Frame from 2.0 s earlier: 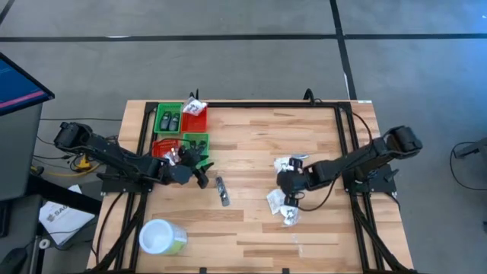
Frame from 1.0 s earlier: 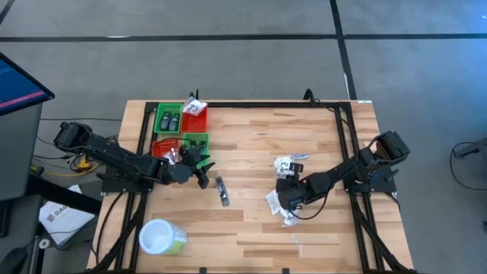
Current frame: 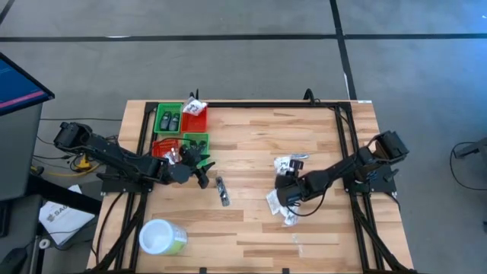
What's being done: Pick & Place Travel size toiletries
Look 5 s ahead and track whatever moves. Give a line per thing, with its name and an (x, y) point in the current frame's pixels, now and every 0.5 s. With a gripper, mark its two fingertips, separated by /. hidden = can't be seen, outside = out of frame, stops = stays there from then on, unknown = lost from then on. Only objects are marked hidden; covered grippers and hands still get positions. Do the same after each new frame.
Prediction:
white plastic toiletry packet: (284, 166) (284, 163) (285, 161) (283, 161) (268, 167) (256, 166) (251, 169) (252, 170) (251, 166) (251, 165) (228, 143)
robot's left gripper: (210, 156)/(215, 162) (210, 156)/(215, 162) (210, 156)/(215, 162) (210, 156)/(215, 162) (211, 155)/(215, 162) (221, 156)/(223, 163) (235, 161)/(237, 170) (244, 161)/(246, 172) (246, 160)/(247, 165) (247, 163)/(247, 163) (227, 140)/(227, 140)
robot's right gripper: (281, 180)/(282, 177) (280, 179)/(280, 176) (281, 173)/(282, 170) (278, 171)/(278, 171) (271, 163)/(271, 163) (258, 164)/(258, 164) (254, 165)/(254, 165) (254, 165)/(254, 165) (254, 166)/(254, 166) (254, 166)/(254, 166) (257, 162)/(257, 158)

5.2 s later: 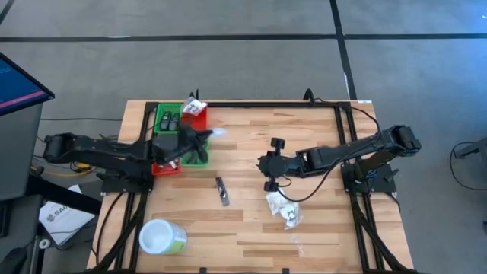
white plastic toiletry packet: (216, 132) (201, 122) (195, 116) stops
robot's left gripper: (213, 131)/(213, 131) (195, 120)/(195, 120) (191, 115)/(191, 115) (191, 112)/(191, 112) (190, 110)/(190, 110) (193, 108)/(193, 108) (189, 106)/(193, 107) (188, 103)/(194, 106) (201, 122)/(205, 127) (212, 148)/(215, 155) (213, 152)/(215, 159)
robot's right gripper: (257, 164)/(258, 159) (256, 164)/(257, 159) (256, 164)/(257, 160) (256, 164)/(257, 160) (256, 164)/(256, 160) (255, 164)/(256, 160) (255, 164)/(256, 160) (258, 167)/(259, 163) (271, 185)/(272, 181) (284, 208)/(284, 204) (299, 229)/(299, 224)

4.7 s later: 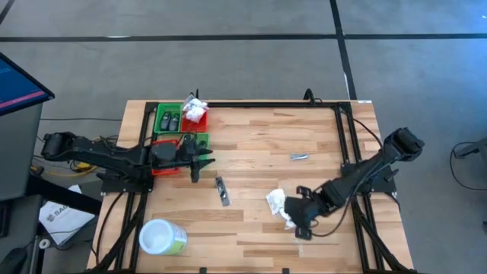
white plastic toiletry packet: (290, 215) (290, 215) (290, 215) (290, 215) (290, 215) (291, 214) (293, 213) (275, 214) (257, 200) (246, 188) (242, 182)
robot's left gripper: (213, 151)/(215, 158) (213, 152)/(215, 159) (213, 152)/(215, 159) (213, 152)/(215, 159) (213, 152)/(215, 159) (213, 152)/(215, 159) (214, 152)/(215, 159) (214, 152)/(216, 159) (221, 169)/(220, 177) (230, 175)/(230, 186) (238, 173)/(238, 185)
robot's right gripper: (291, 220)/(291, 216) (301, 229)/(301, 224) (301, 231)/(301, 226) (297, 227)/(296, 222) (296, 227)/(296, 222) (295, 228)/(295, 224) (295, 225)/(295, 224) (280, 216)/(280, 216) (260, 194)/(260, 194) (248, 183)/(248, 183) (246, 178)/(246, 178)

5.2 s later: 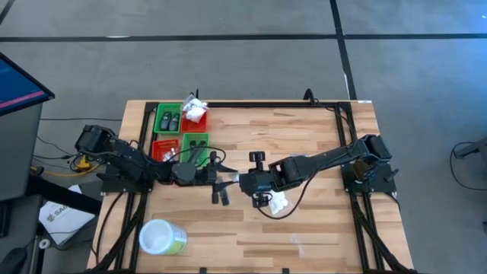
white plastic toiletry packet: (241, 180) (240, 176) (234, 162) (209, 129) (200, 118) (198, 119) (196, 119) stops
robot's left gripper: (238, 171)/(239, 181) (239, 176)/(239, 176) (234, 161)/(234, 161) (206, 127)/(206, 127) (197, 117)/(197, 117) (195, 118)/(195, 118) (195, 116)/(195, 116) (192, 114)/(192, 114) (188, 111)/(193, 114) (180, 106)/(189, 110) (196, 110)/(202, 116)
robot's right gripper: (246, 178)/(246, 178) (245, 178)/(245, 177) (249, 174)/(250, 168) (255, 182)/(255, 177) (256, 184)/(256, 178) (256, 183)/(256, 178) (255, 183)/(255, 178) (254, 180)/(255, 174) (253, 180)/(254, 175) (254, 181)/(254, 175) (258, 184)/(259, 179)

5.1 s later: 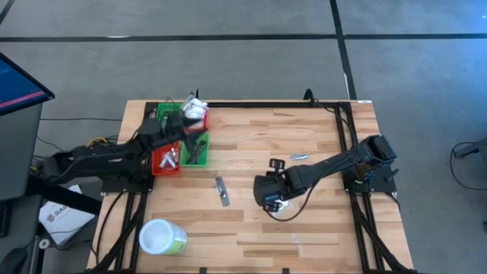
robot's left gripper: (202, 117)/(207, 125) (216, 150)/(218, 160) (233, 162)/(235, 173) (248, 171)/(249, 182) (261, 175)/(262, 185) (268, 181)/(269, 192) (269, 183)/(270, 193) (268, 182)/(269, 192) (267, 184)/(268, 193) (268, 179)/(269, 189) (269, 179)/(270, 189)
robot's right gripper: (264, 187)/(265, 181) (271, 206)/(271, 200) (276, 217)/(276, 211) (285, 219)/(286, 214) (284, 217)/(284, 212) (280, 214)/(281, 209) stops

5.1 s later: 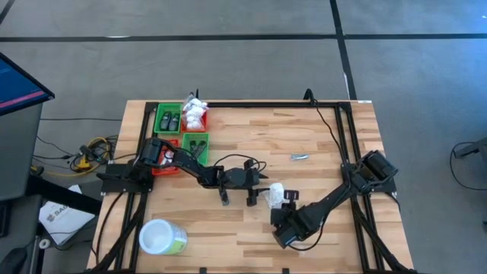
robot's right gripper: (281, 212)/(281, 209) (279, 216)/(280, 207) (277, 211)/(278, 204) (276, 207)/(276, 201) (277, 202)/(277, 201) (278, 203)/(278, 203) (279, 196)/(279, 196) (275, 188)/(275, 188) (272, 188)/(272, 188) (269, 185)/(269, 185) (265, 184)/(265, 184)

